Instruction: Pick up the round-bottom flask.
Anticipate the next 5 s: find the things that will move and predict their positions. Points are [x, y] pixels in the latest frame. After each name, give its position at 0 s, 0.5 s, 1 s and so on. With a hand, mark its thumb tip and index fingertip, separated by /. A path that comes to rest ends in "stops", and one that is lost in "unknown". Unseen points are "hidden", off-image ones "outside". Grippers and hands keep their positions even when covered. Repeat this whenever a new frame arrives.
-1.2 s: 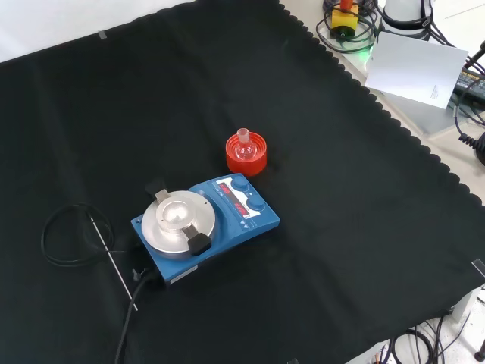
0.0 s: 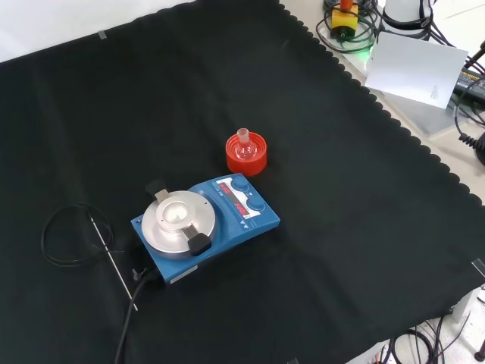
white five-fingered robot hand: outside outside [242, 25]/[202, 18] [248, 58]/[209, 53] [253, 91]/[216, 88] [258, 121]/[223, 119] [262, 136]/[226, 135] [261, 141]/[225, 140] [257, 138]/[222, 136] [258, 139]/[227, 138] [254, 135]/[224, 134]

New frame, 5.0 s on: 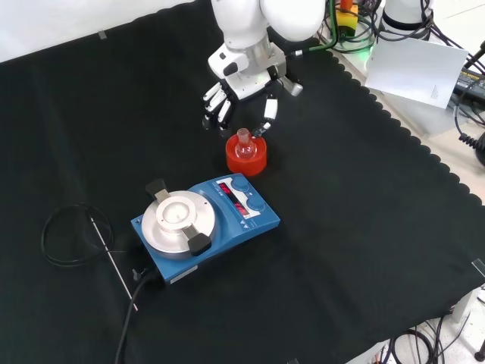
clear glass round-bottom flask: [245, 146] [245, 146] [245, 146] [245, 145] [244, 143] [244, 144] [245, 146] [245, 146] [244, 145] [243, 141] [239, 124]
white five-fingered robot hand: [254, 135]/[224, 134] [257, 139]/[227, 137] [256, 140]/[231, 137] [256, 141]/[235, 136] [255, 138]/[235, 135] [254, 137]/[228, 134] [254, 135]/[222, 133] [253, 136]/[227, 134] [252, 135]/[229, 134] [252, 130]/[231, 129] [251, 115]/[229, 112]

